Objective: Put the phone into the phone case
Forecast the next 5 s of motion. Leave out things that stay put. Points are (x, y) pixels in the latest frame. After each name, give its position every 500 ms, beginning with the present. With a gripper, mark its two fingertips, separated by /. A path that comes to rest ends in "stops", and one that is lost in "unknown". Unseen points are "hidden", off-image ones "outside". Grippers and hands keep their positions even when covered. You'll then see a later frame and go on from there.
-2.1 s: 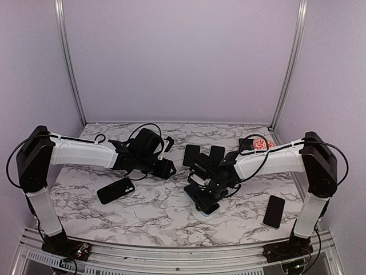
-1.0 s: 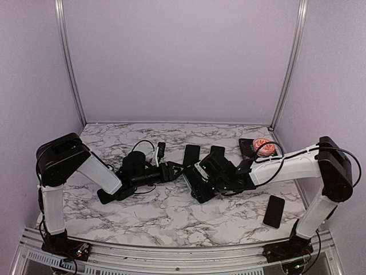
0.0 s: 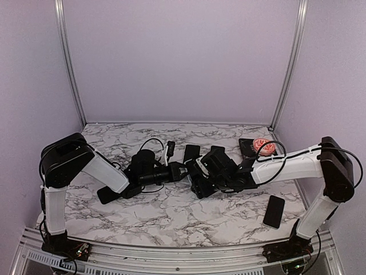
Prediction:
light blue phone case: (198, 178) (195, 183) (196, 181) (196, 185) (197, 178) (199, 168) (199, 162) (199, 156) (191, 144) (170, 150) (166, 159)
black smartphone: (199, 178) (195, 183) (196, 182) (196, 185) (197, 178) (199, 168) (199, 162) (199, 157) (191, 144) (170, 150) (165, 158)
robot's left gripper: (191, 170)/(192, 169) (191, 174)/(192, 175) (192, 172)/(193, 173) (193, 174)/(193, 175) (190, 163)/(193, 179) (191, 166)/(193, 178) (191, 174)/(192, 176) (192, 173)/(192, 175) (144, 131)/(168, 141) (119, 150)/(142, 157) (110, 166)/(131, 169)
robot's right gripper: (192, 189)/(206, 181) (203, 177)/(220, 167) (205, 174)/(208, 160) (199, 178)/(199, 175) (201, 172)/(200, 170) (203, 161)/(203, 159) (205, 156)/(204, 149) (200, 159)/(200, 158) (193, 139)/(194, 139) (169, 151)/(171, 151) (164, 159)/(170, 161)

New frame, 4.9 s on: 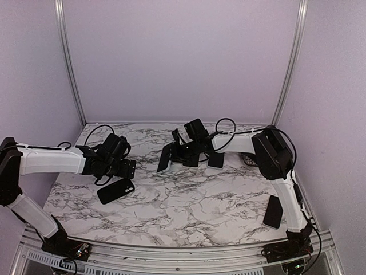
black phone case: (116, 191) (116, 191) (116, 191) (123, 190) (136, 191) (142, 181) (178, 177) (212, 205) stops
black smartphone: (274, 211) (274, 211) (274, 211) (274, 211) (274, 211) (274, 211) (274, 211) (274, 211) (274, 211) (265, 210) (251, 208)
robot's left gripper: (111, 164)/(133, 168) (102, 176)/(123, 177) (104, 183)/(119, 184) (118, 184)/(118, 184) (128, 188)/(128, 188) (134, 174)/(134, 174) (124, 167)/(145, 165) (127, 163)/(150, 165) (128, 158)/(151, 162) stops
robot's right gripper: (164, 158)/(169, 160) (169, 159)/(177, 159) (166, 150)/(175, 148) (172, 146)/(181, 144) (159, 167)/(170, 164) (146, 176)/(154, 176) (178, 172)/(179, 172) (216, 201)/(223, 200) (256, 186)/(277, 186) (262, 205)/(283, 211) (256, 208)/(271, 212)

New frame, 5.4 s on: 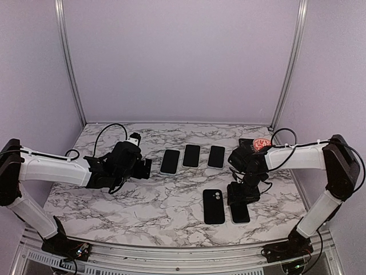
black phone case: (213, 206) (213, 206) (213, 206) (208, 206) (202, 206) (201, 206) (201, 206) (201, 206) (202, 207) stops
black smartphone: (238, 207) (240, 208) (241, 205) (230, 197) (216, 190) (208, 192) (202, 196) (201, 201) (203, 204) (204, 206) (204, 207)
robot's left gripper: (127, 157)/(150, 163) (127, 157)/(150, 163) (157, 170)/(172, 185) (189, 203)/(193, 215) (188, 209)/(191, 220) (161, 183)/(172, 193) (125, 160)/(149, 164) (122, 160)/(145, 160) stops
robot's right gripper: (229, 203)/(245, 203) (228, 211)/(248, 208) (233, 208)/(248, 205) (228, 194)/(243, 192) (208, 190)/(223, 187) (203, 179)/(219, 174) (199, 205)/(214, 197) (193, 205)/(207, 198) (196, 205)/(211, 199) (195, 209)/(210, 202) (198, 216)/(218, 204)

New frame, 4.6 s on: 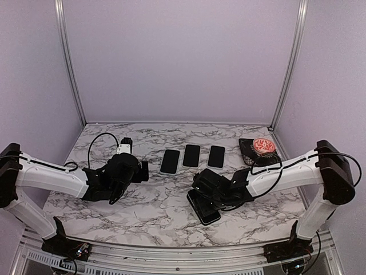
black phone case: (204, 207) (204, 207) (196, 208) (195, 208) (195, 208) (195, 207) (195, 207) (196, 207) (196, 207) (196, 207) (191, 217)
black smartphone: (204, 206) (204, 207) (196, 207) (195, 207) (195, 207) (195, 207) (195, 207) (196, 207) (196, 207) (196, 207) (191, 216)
robot's left gripper: (122, 161)/(146, 163) (123, 161)/(146, 163) (128, 161)/(152, 165) (154, 167)/(170, 176) (183, 181)/(189, 187) (185, 191)/(189, 195) (186, 193)/(189, 196) (185, 194)/(188, 197) (183, 195)/(186, 199) (178, 186)/(185, 194) (170, 196)/(177, 202)
robot's right gripper: (196, 209)/(211, 202) (198, 221)/(218, 209) (202, 214)/(208, 211) (202, 214)/(210, 208) (212, 215)/(216, 213) (207, 225)/(207, 225) (206, 223)/(206, 223) (207, 223)/(207, 223) (205, 199)/(208, 198) (205, 204)/(207, 203) (201, 222)/(203, 221)

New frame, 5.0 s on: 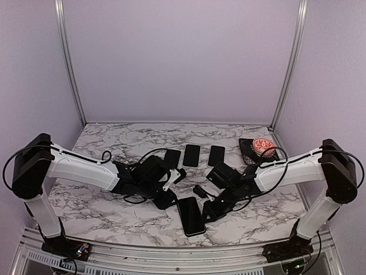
black phone case: (191, 217) (191, 217) (191, 217) (191, 217) (191, 217) (191, 217) (191, 217) (192, 217) (194, 217) (196, 215) (200, 212)
black smartphone: (191, 217) (191, 217) (191, 217) (191, 217) (191, 217) (191, 217) (191, 217) (192, 217) (194, 216) (196, 215) (200, 212)
robot's left gripper: (170, 196)/(177, 202) (174, 197)/(179, 201) (179, 202)/(181, 205) (178, 205)/(180, 207) (176, 204)/(179, 208) (153, 182)/(163, 188) (146, 187)/(158, 194) (148, 188)/(160, 194) (150, 189)/(162, 194) (157, 187)/(169, 192) (165, 183)/(180, 189)
robot's right gripper: (201, 222)/(203, 221) (198, 202)/(200, 201) (196, 204)/(196, 204) (198, 208)/(198, 208) (197, 213)/(205, 210) (178, 221)/(200, 211) (179, 228)/(201, 215) (184, 230)/(206, 218) (190, 227)/(206, 219) (190, 225)/(207, 216) (195, 222)/(211, 212)

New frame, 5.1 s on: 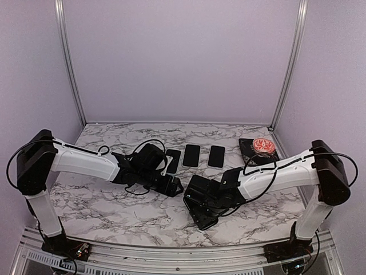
black phone case: (201, 211) (201, 209) (201, 208) (200, 209) (200, 198) (200, 188) (199, 183) (196, 184) (196, 187) (196, 193) (196, 194)
black smartphone: (201, 211) (201, 209) (201, 208) (200, 208) (200, 198) (200, 188) (199, 183) (196, 184) (196, 187) (196, 193) (196, 194)
robot's left gripper: (167, 185)/(182, 190) (180, 190)/(193, 190) (180, 191)/(192, 191) (175, 189)/(188, 190) (176, 186)/(189, 187) (183, 182)/(192, 182) (197, 173)/(198, 173) (191, 176)/(192, 177) (195, 187)/(195, 190) (194, 189)/(194, 191) (194, 192)/(194, 194)
robot's right gripper: (196, 220)/(212, 211) (197, 219)/(212, 210) (197, 219)/(213, 209) (196, 220)/(211, 210) (197, 215)/(212, 206) (194, 199)/(210, 192) (194, 193)/(210, 186) (205, 179)/(222, 165) (203, 178)/(206, 158) (203, 190)/(202, 177) (200, 187)/(200, 186)

